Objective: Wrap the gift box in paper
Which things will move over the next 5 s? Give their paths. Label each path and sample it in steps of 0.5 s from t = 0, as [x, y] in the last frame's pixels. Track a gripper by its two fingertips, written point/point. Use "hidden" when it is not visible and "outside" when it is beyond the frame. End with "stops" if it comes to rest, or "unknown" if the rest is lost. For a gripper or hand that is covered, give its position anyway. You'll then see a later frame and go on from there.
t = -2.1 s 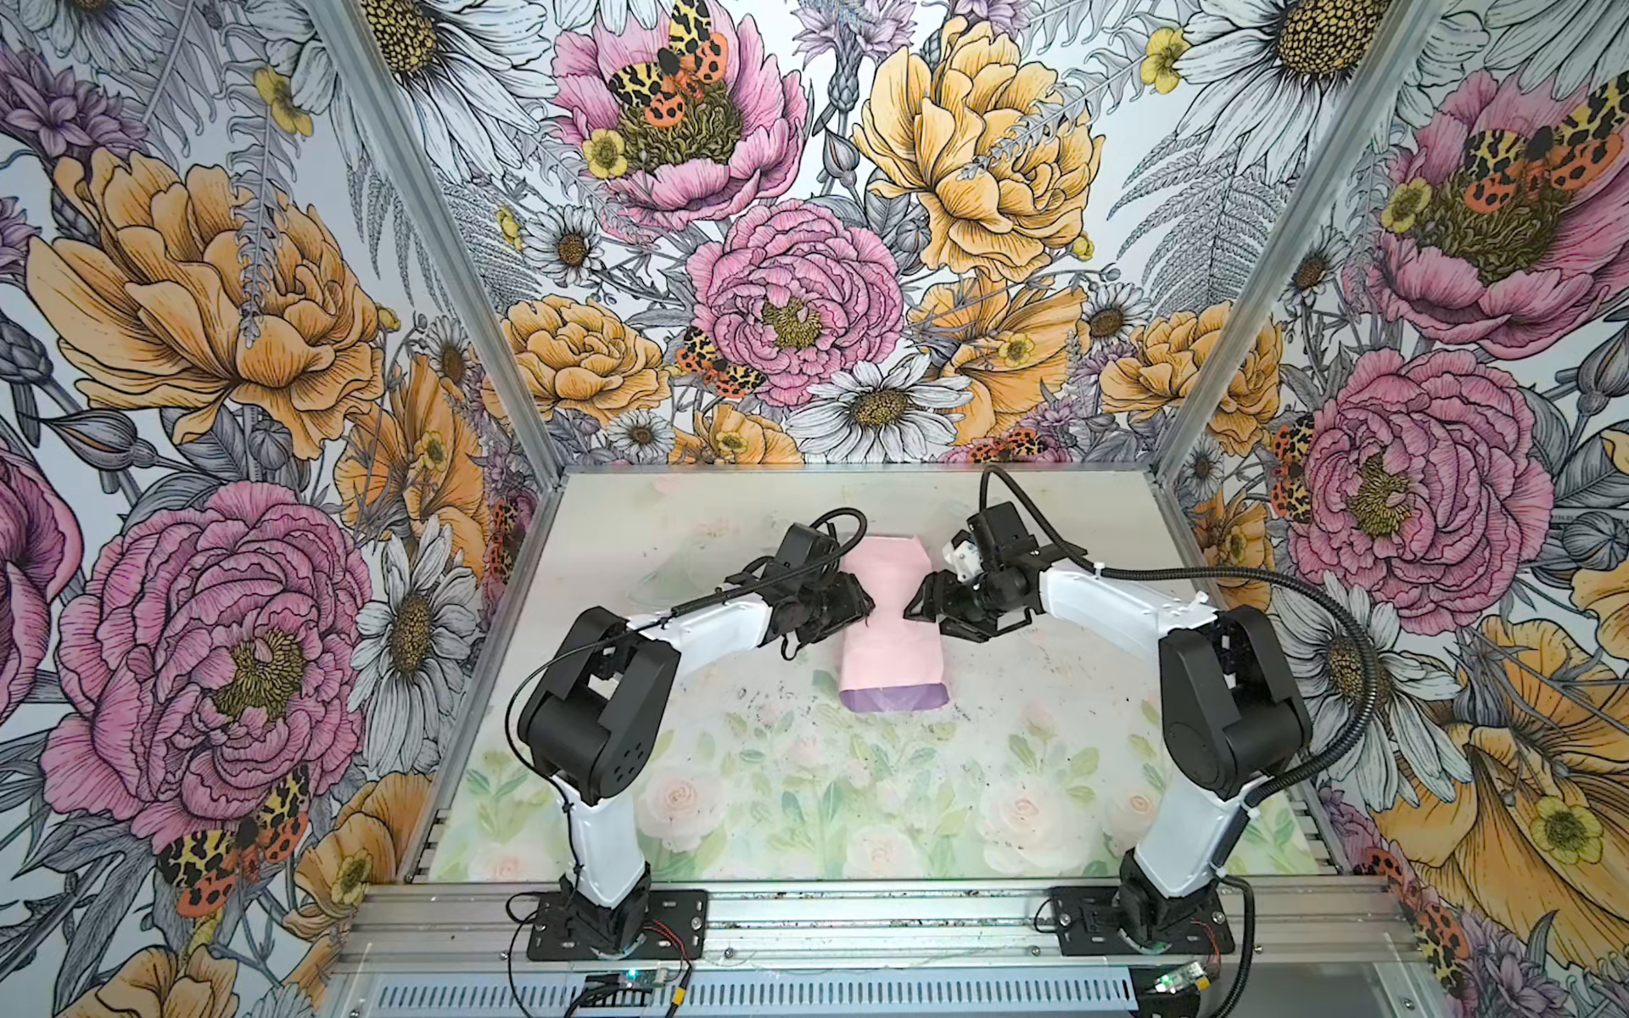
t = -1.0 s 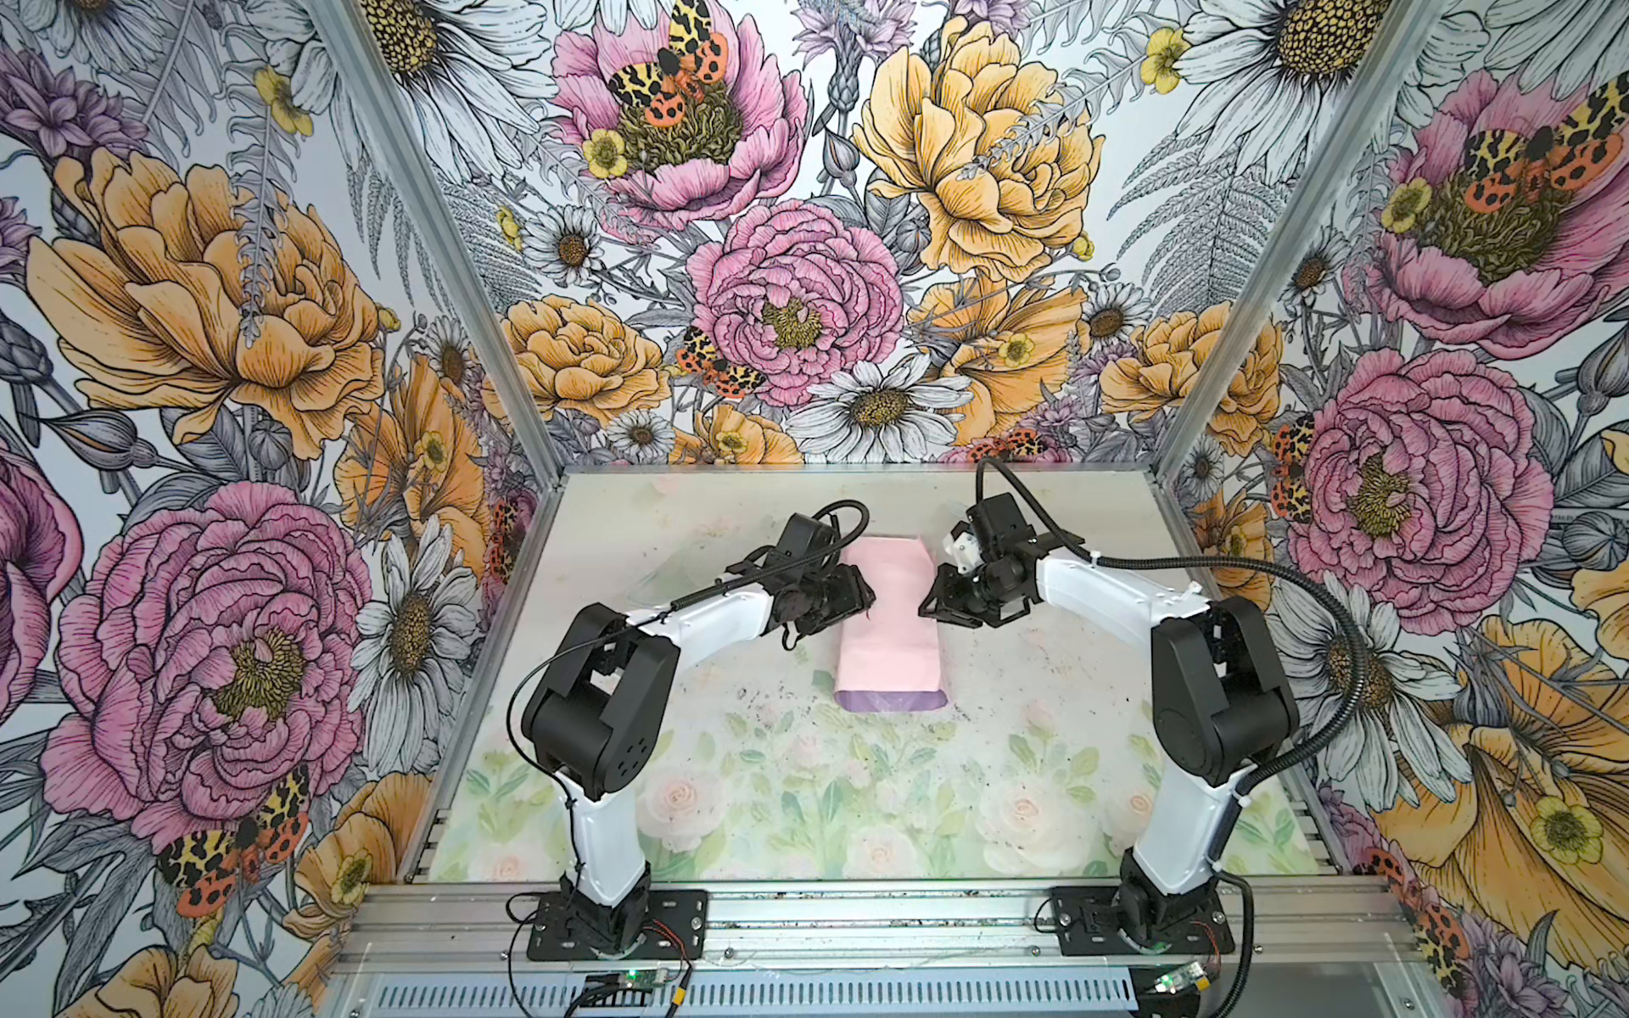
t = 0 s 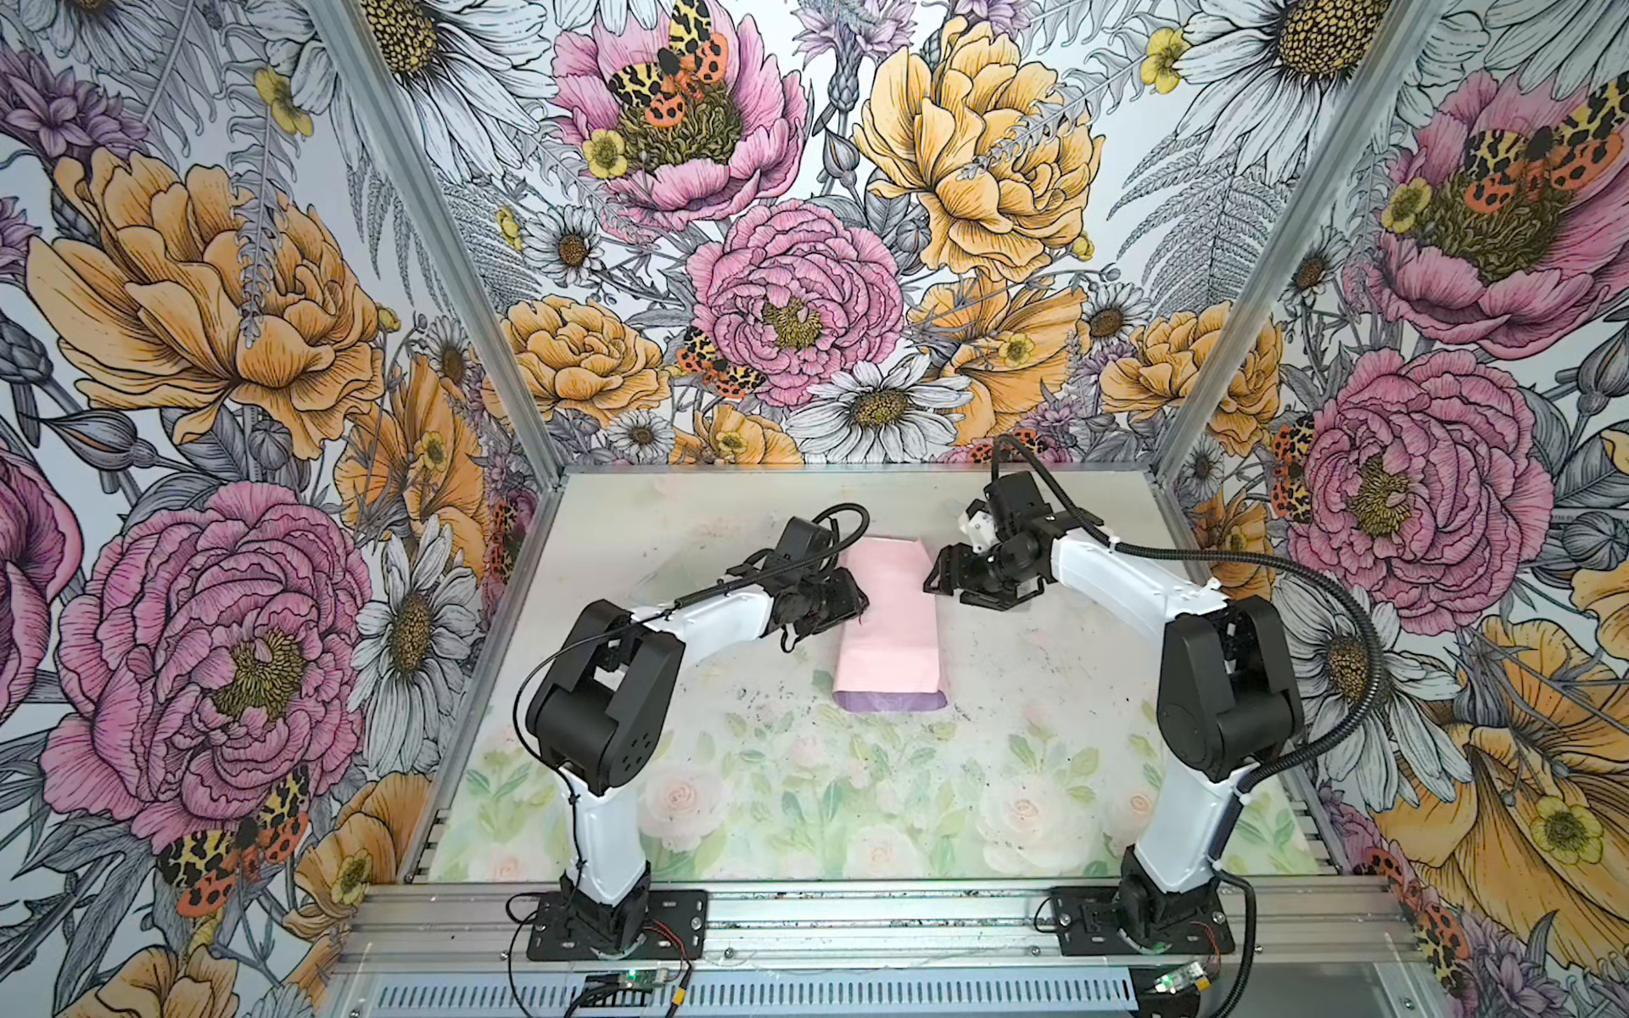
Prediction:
robot's left gripper: [845, 613]/[867, 603] [846, 612]/[867, 603] [837, 615]/[867, 602] [841, 623]/[861, 613] [841, 624]/[860, 615] [838, 625]/[863, 613] [839, 621]/[859, 611] [833, 630]/[858, 618] [808, 577]/[842, 562] [791, 599]/[824, 583] [790, 593]/[822, 577]
robot's right gripper: [926, 588]/[961, 598] [920, 603]/[937, 607] [923, 602]/[935, 605] [921, 601]/[944, 607] [915, 608]/[946, 614] [922, 620]/[934, 622] [922, 620]/[933, 622] [921, 617]/[941, 621] [1004, 543]/[1025, 547] [1020, 567]/[1035, 571] [1018, 572]/[1029, 575]

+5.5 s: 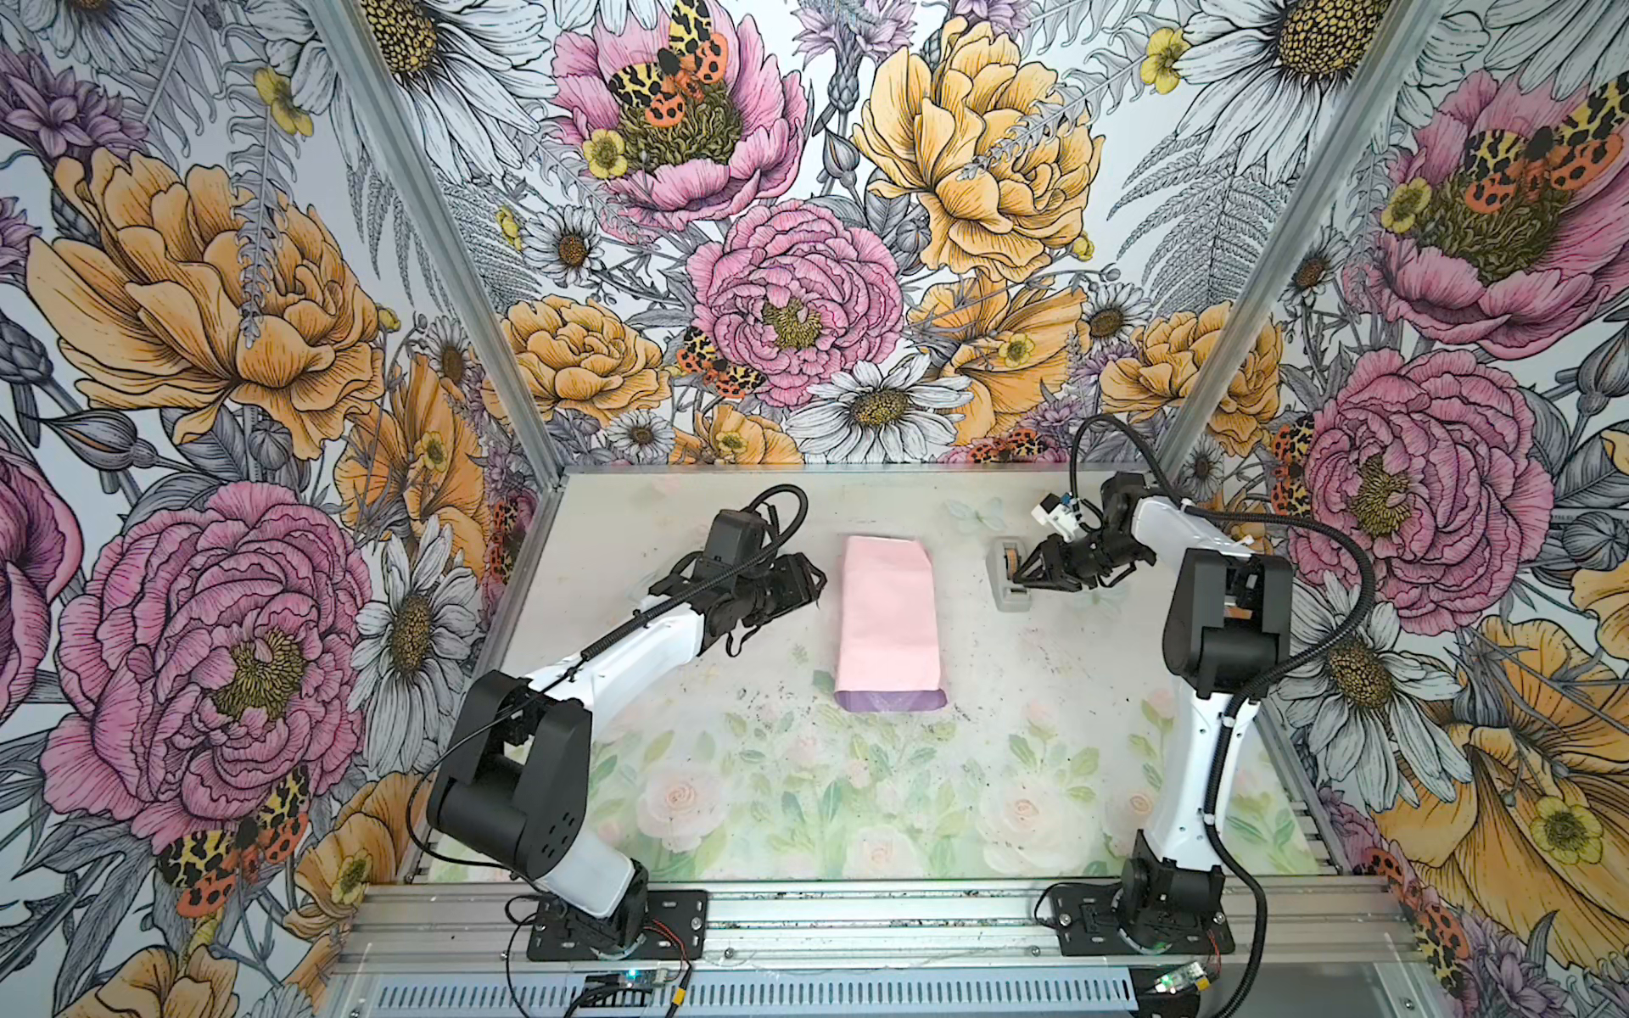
piece of clear tape: [1010, 580] [1010, 580] [1010, 580] [1013, 576] [1016, 571] [1019, 575] [1020, 604] stops
robot's right gripper: [1015, 580]/[1025, 583] [1008, 580]/[1015, 583] [1008, 579]/[1013, 583] [1011, 579]/[1013, 581] [1014, 577]/[1014, 577] [1021, 576]/[1021, 576] [1022, 613]/[1022, 613] [1018, 625]/[1018, 625] stops

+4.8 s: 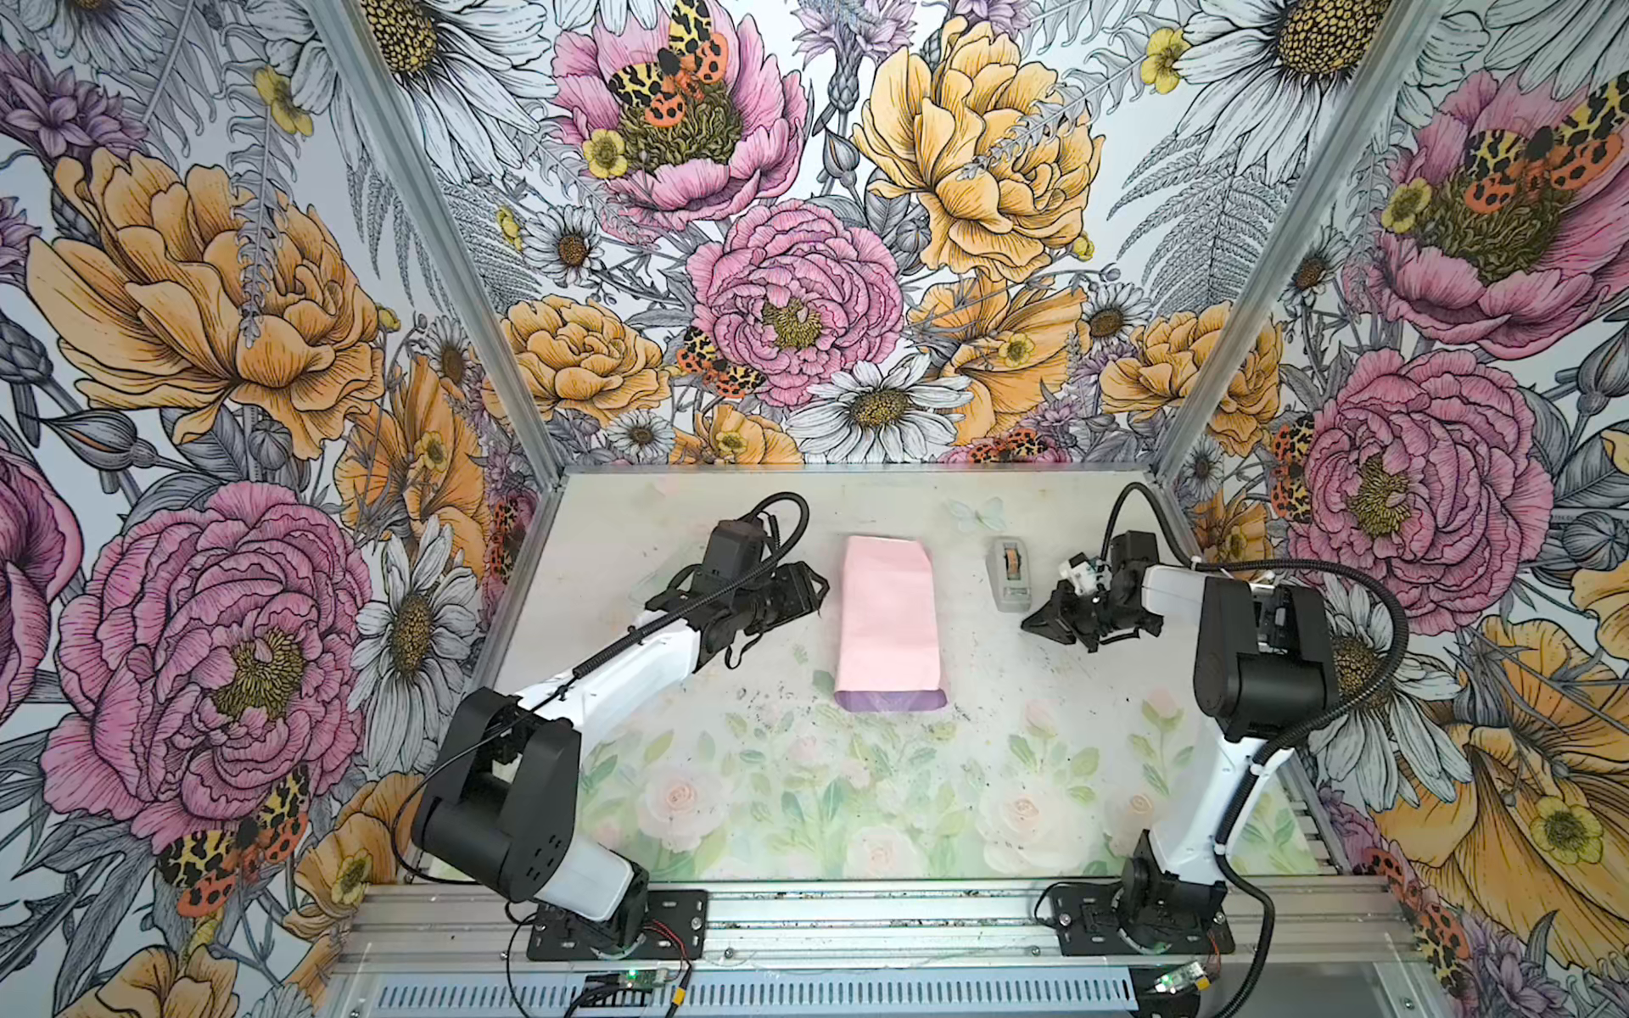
piece of clear tape: [1021, 621] [1016, 608] [1011, 596] [993, 594] [956, 610] [937, 619] stops
robot's left gripper: [796, 600]/[827, 586] [795, 596]/[826, 582] [795, 594]/[826, 580] [805, 585]/[834, 575] [845, 563]/[874, 563] [847, 565]/[873, 566] [857, 572]/[876, 574] [863, 575]/[880, 577] [876, 584]/[889, 586] [890, 585]/[900, 587] [917, 586]/[923, 588]
robot's right gripper: [1026, 626]/[1026, 626] [1030, 627]/[1030, 627] [1037, 626]/[1037, 626] [986, 591]/[987, 591] [964, 605]/[964, 605] [942, 624]/[942, 624] stops

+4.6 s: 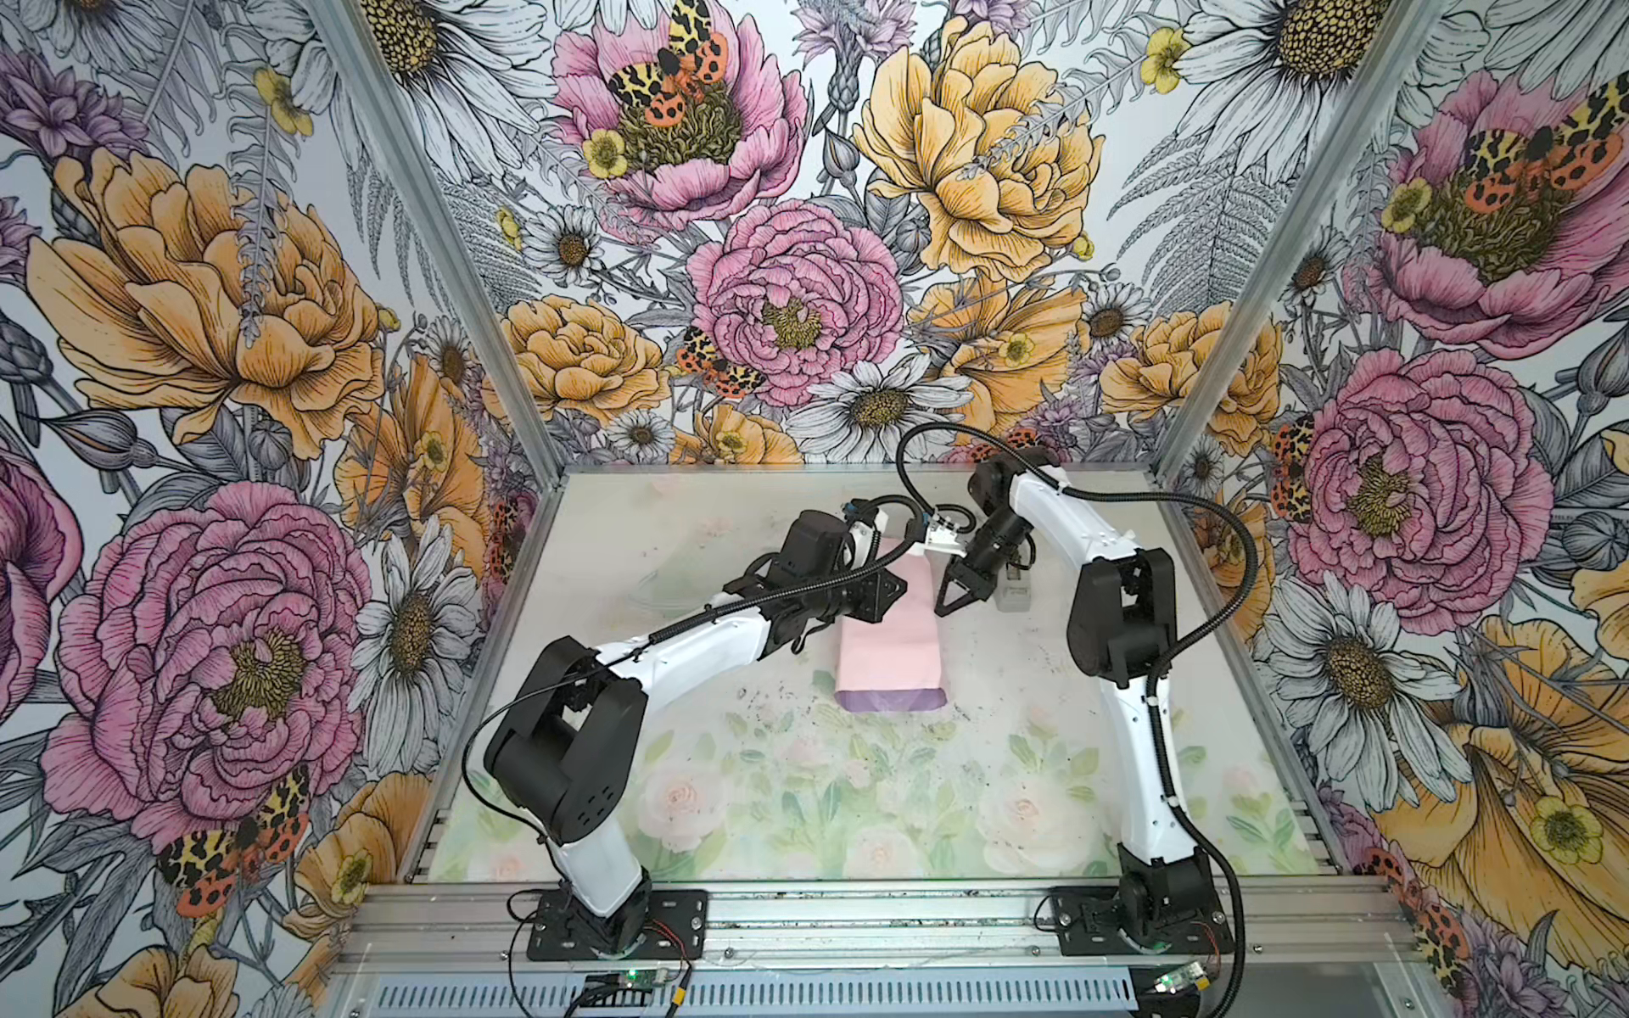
piece of clear tape: [934, 611] [936, 610] [938, 609] [939, 608] [939, 610] [940, 613] [941, 615] [958, 598] [968, 583] [951, 585] [932, 596]
robot's left gripper: [897, 585]/[906, 587] [919, 589]/[924, 591] stops
robot's right gripper: [942, 614]/[942, 614] [944, 612]/[944, 612] [945, 612]/[945, 612] [945, 613]/[945, 612] [945, 614]/[945, 614] [946, 613]/[946, 613] [947, 615]/[951, 610] [978, 608]/[986, 601] [966, 579]/[971, 576] [941, 595]/[947, 594] [933, 599]/[941, 599]

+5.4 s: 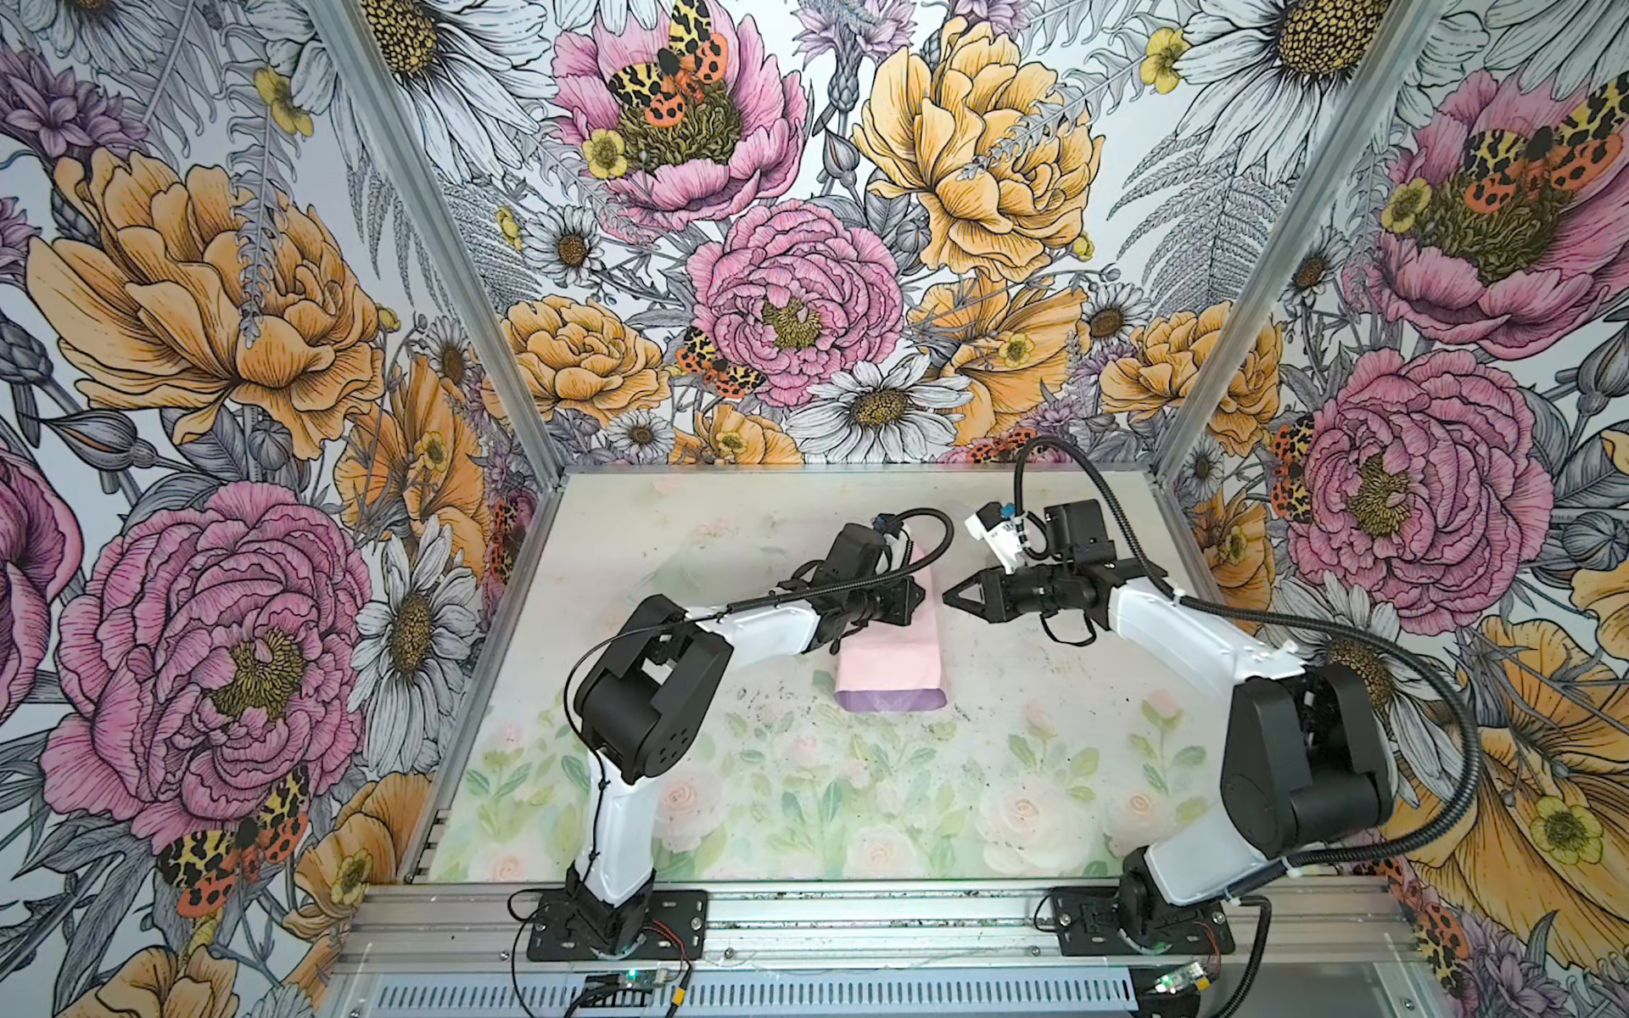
robot's left gripper: [916, 593]/[924, 594] [899, 527]/[911, 528] [861, 538]/[872, 539] [867, 555]/[876, 558] [889, 570]/[897, 573] [905, 584]/[911, 587] [914, 592]/[920, 595] stops

